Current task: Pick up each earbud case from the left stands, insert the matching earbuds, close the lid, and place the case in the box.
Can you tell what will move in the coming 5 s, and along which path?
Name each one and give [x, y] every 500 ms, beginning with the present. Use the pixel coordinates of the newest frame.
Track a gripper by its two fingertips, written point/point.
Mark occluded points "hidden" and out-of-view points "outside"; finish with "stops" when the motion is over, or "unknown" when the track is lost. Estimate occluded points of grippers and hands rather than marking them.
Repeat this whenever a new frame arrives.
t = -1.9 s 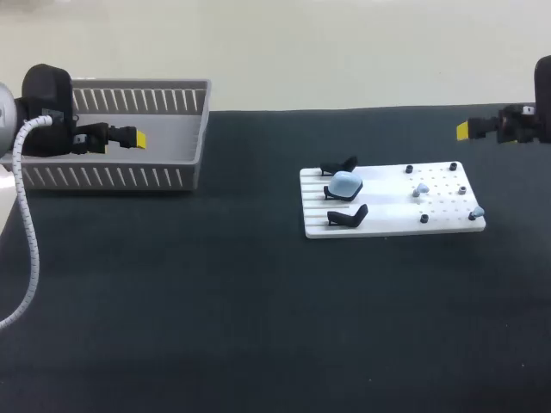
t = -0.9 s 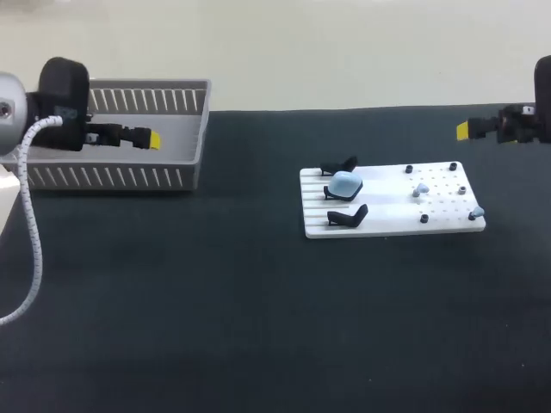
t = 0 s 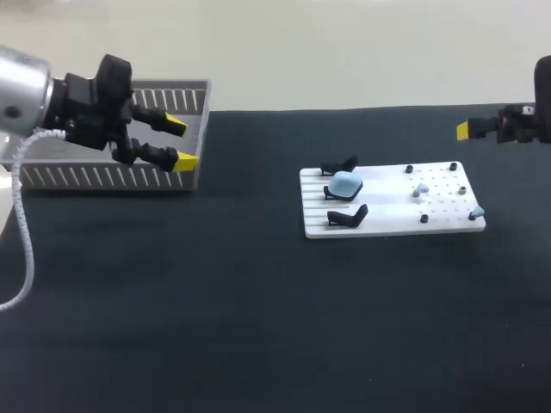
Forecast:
robot's left gripper: [183, 132]/[193, 164] [190, 131]/[198, 161] [223, 129]/[224, 164] [269, 138]/[266, 170] [283, 159]/[280, 192] [284, 164]/[281, 198] [284, 164]/[281, 198] [299, 163]/[296, 198] [317, 171]/[314, 204] [318, 180]/[317, 204] [322, 182]/[322, 199]

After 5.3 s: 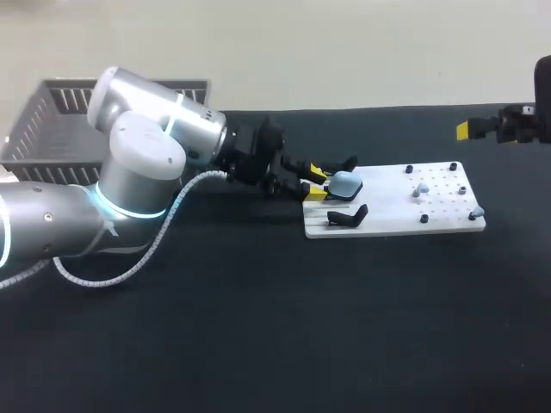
light blue earbud case: [345, 184] [345, 184] [345, 184] [345, 184] [346, 184] [346, 180] [346, 170] [346, 174] stops
robot's left gripper: [324, 182]/[324, 198] [334, 179]/[333, 194] [340, 182]/[338, 195] [343, 184]/[342, 198] [345, 185]/[343, 198] [345, 184]/[343, 196] [347, 171]/[344, 183] [351, 173]/[348, 187] [348, 179]/[346, 193] [350, 177]/[348, 191] [351, 170]/[350, 184]

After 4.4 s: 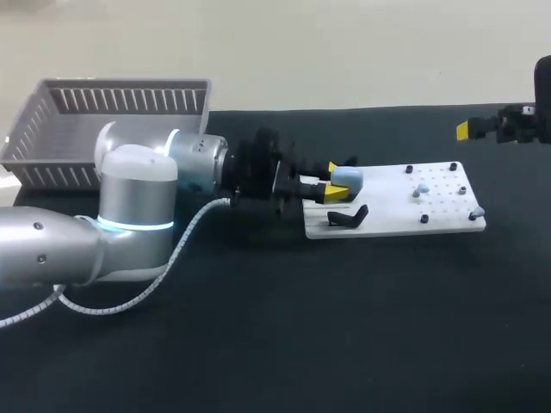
robot's right gripper: [460, 135]/[498, 139] [460, 135]/[498, 139] [460, 135]/[498, 139] [460, 135]/[498, 139] [453, 138]/[490, 140] [423, 168]/[460, 160] [386, 183]/[426, 179] [354, 194]/[395, 189] [344, 191]/[384, 188] [347, 184]/[385, 184] [350, 182]/[387, 183]

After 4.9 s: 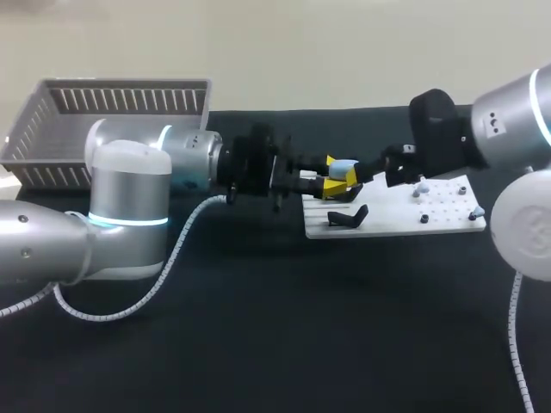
robot's right gripper: [350, 182]/[387, 183] [350, 175]/[387, 176] [373, 167]/[412, 159] [440, 186]/[484, 178] [463, 212]/[511, 195] [466, 216]/[504, 198] [472, 217]/[492, 209] [473, 219]/[493, 211] [471, 220]/[489, 213] [475, 218]/[483, 215] [469, 207]/[478, 204]

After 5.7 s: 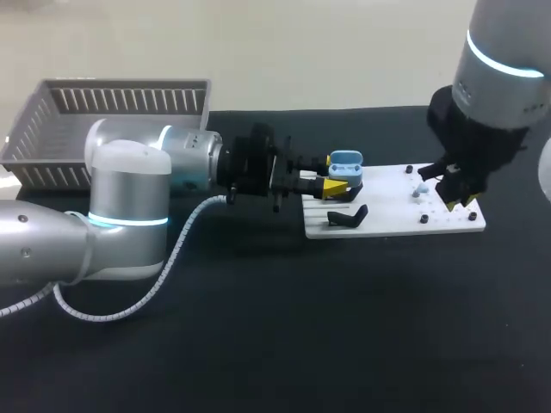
light blue earbud: [456, 207] [443, 199] [418, 191] [395, 184] [375, 175] [356, 166] [353, 163] [345, 161] [345, 162] [347, 163] [349, 164]
robot's right gripper: [451, 206]/[461, 203] [443, 203]/[453, 200] [417, 190]/[429, 189] [391, 184]/[404, 182] [375, 180]/[388, 179] [355, 166]/[366, 169] [352, 164]/[363, 167] [345, 160]/[355, 165] [344, 159]/[353, 164] [345, 161]/[355, 165] [349, 162]/[358, 166]

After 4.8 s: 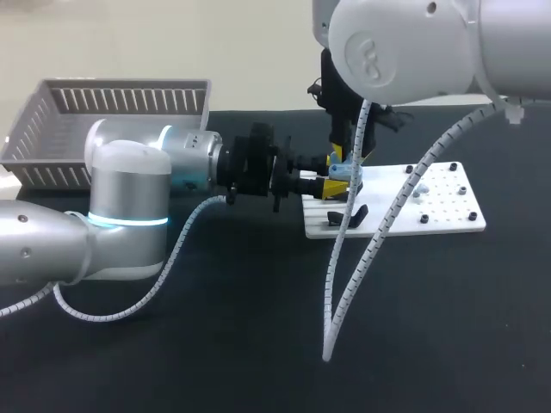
robot's right gripper: [348, 162]/[357, 166] [349, 163]/[358, 167] [343, 162]/[362, 171] [346, 149]/[403, 169] [397, 155]/[453, 181] [422, 158]/[464, 177] [413, 166]/[450, 180] [410, 183]/[439, 193] [413, 188]/[436, 197] [416, 188]/[437, 197] [415, 189]/[432, 196]

